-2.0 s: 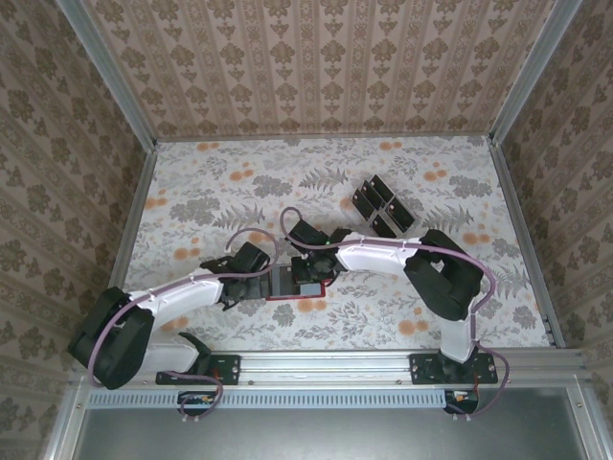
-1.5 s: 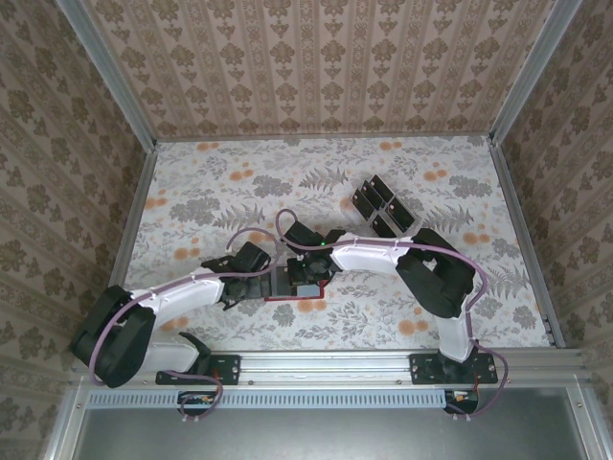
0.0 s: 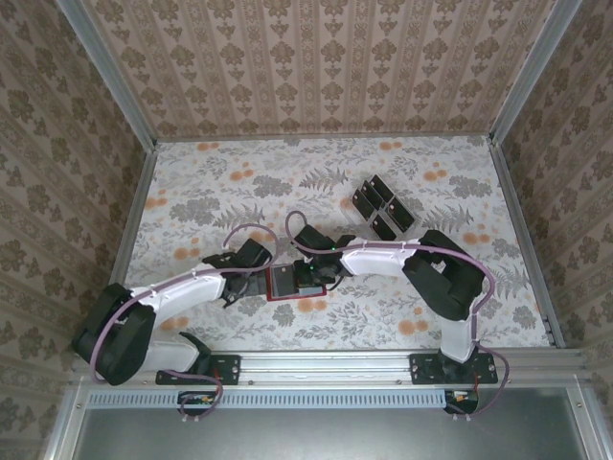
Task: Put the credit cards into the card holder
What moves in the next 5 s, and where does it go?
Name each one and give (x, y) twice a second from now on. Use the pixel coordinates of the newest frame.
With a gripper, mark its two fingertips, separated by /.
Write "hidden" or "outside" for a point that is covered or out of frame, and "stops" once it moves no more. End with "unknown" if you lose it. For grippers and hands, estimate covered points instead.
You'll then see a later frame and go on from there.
robot's left gripper: (221, 286)/(255, 282) (227, 284)/(260, 281) (228, 284)/(262, 281) (228, 285)/(262, 281) (222, 284)/(256, 280) (225, 288)/(258, 284) (226, 288)/(260, 284) (218, 286)/(252, 281) (222, 271)/(256, 266) (225, 271)/(260, 266) (236, 275)/(270, 274)
robot's right gripper: (302, 281)/(302, 281) (301, 281)/(302, 281) (294, 284)/(295, 284) (291, 285)/(292, 285) (295, 282)/(295, 282) (296, 286)/(297, 286) (292, 285)/(293, 285) (291, 281)/(292, 281) (298, 267)/(310, 266) (296, 271)/(309, 268) (287, 272)/(301, 271)

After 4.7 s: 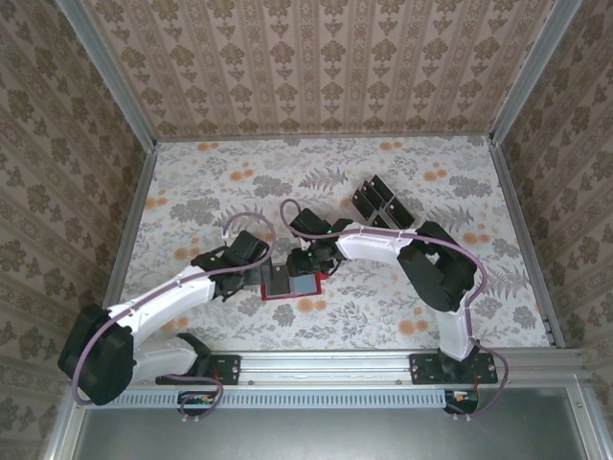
robot's left gripper: (228, 271)/(262, 267) (240, 280)/(274, 280) (256, 280)/(290, 282) (258, 280)/(292, 283) (256, 283)/(289, 284) (255, 283)/(288, 284) (254, 283)/(287, 284) (240, 277)/(275, 275) (220, 277)/(255, 270) stops
robot's right gripper: (293, 272)/(307, 270) (285, 271)/(299, 271) (284, 271)/(298, 271) (284, 271)/(298, 271) (290, 266)/(305, 266) (292, 272)/(307, 274) (288, 271)/(301, 273) (283, 270)/(297, 272) (262, 275)/(276, 275) (260, 276)/(274, 276) (301, 224)/(316, 225)

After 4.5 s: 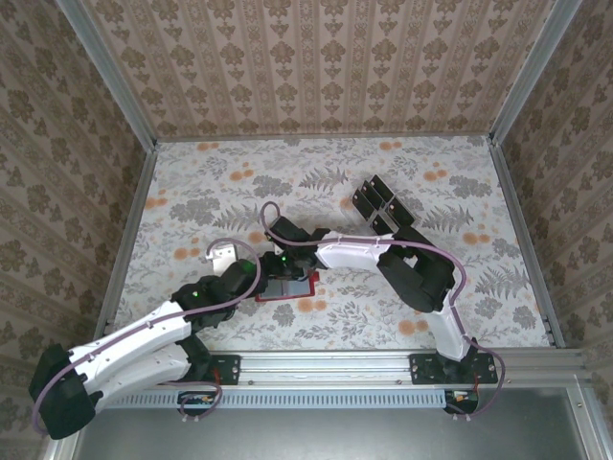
black credit card: (384, 227) (384, 228) (383, 230) (383, 230) (383, 230) (381, 232) (380, 233) (380, 233) (379, 232) (372, 227) (346, 234)
robot's right gripper: (260, 276)/(274, 276) (302, 223)/(317, 224) (371, 221)/(382, 219) (380, 225)/(388, 223) (386, 224)/(388, 224) (379, 228)/(385, 226) (373, 226)/(381, 225) (375, 230)/(386, 227) (375, 234)/(383, 231) (377, 231)/(378, 231) (370, 220)/(370, 220)

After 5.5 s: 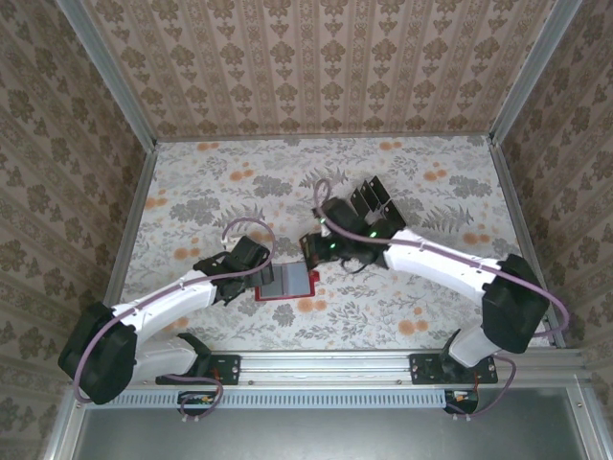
black credit card: (309, 251) (307, 261) (304, 271) (306, 273) (308, 272) (308, 270) (307, 269) (302, 270) (297, 271) stops
robot's left gripper: (228, 273)/(262, 268) (226, 276)/(260, 270) (225, 277)/(259, 272) (237, 275)/(270, 272) (249, 273)/(282, 272) (241, 280)/(275, 278) (240, 280)/(273, 277) stops
robot's right gripper: (311, 249)/(312, 248) (290, 265)/(290, 265) (297, 274)/(298, 274) (312, 268)/(313, 268) (312, 268)/(312, 268) (311, 268)/(312, 268) (308, 266)/(309, 266) (303, 271)/(303, 271) stops

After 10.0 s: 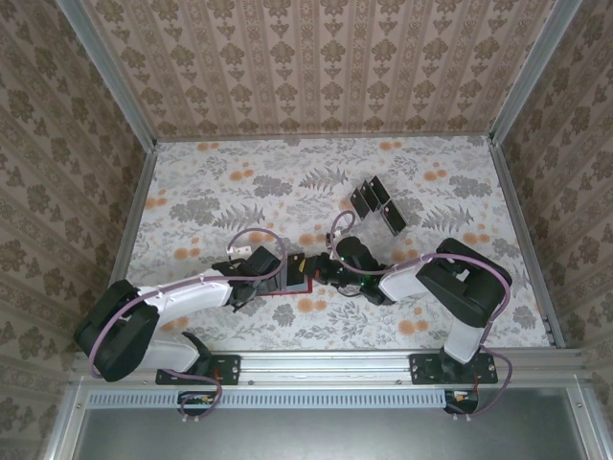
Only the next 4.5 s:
black credit card: (296, 269) (293, 270) (291, 271) (290, 272) (289, 273) (288, 274) (285, 274) (282, 274) stops
robot's left gripper: (230, 285)/(263, 278) (230, 285)/(263, 278) (230, 285)/(263, 278) (230, 285)/(263, 278) (230, 285)/(263, 278) (230, 285)/(263, 278) (230, 285)/(263, 278) (228, 285)/(261, 278) (213, 282)/(246, 272) (212, 286)/(245, 276)
robot's right gripper: (301, 267)/(301, 267) (297, 267)/(298, 267) (294, 267)/(295, 267) (293, 269)/(294, 269) (293, 271)/(293, 271) (293, 273)/(294, 274) (291, 273)/(291, 274) (286, 273)/(286, 273) (278, 270)/(292, 273) (287, 261)/(289, 261)

